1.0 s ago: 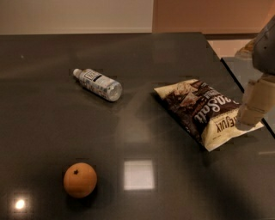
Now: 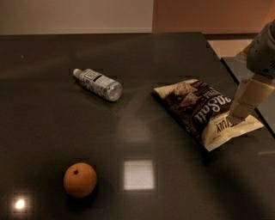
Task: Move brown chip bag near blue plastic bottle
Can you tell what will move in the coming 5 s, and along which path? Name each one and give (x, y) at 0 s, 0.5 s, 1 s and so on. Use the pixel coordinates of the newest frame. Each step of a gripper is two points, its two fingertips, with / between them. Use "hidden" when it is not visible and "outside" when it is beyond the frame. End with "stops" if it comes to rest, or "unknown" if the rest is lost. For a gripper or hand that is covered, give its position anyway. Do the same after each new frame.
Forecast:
brown chip bag: (207, 112) (207, 112) (207, 112) (207, 112) (207, 112) (206, 112) (204, 108) (197, 99) (187, 90) (174, 84) (166, 82)
robot gripper: (231, 121)/(236, 58) (224, 119)/(236, 65) (218, 121)/(232, 75) (213, 125)/(226, 83) (209, 129)/(220, 92) (207, 128)/(214, 106) (207, 123)/(209, 116) (204, 104)/(206, 99) (193, 91)/(195, 86) (180, 84)/(182, 80) (171, 81)/(173, 77)

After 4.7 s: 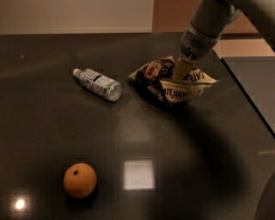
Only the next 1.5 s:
brown chip bag: (170, 82) (164, 82) (158, 82) (153, 82)
robot gripper: (176, 82)/(178, 77) (168, 81)/(170, 77) (161, 80)/(163, 76) (156, 79)/(158, 75)

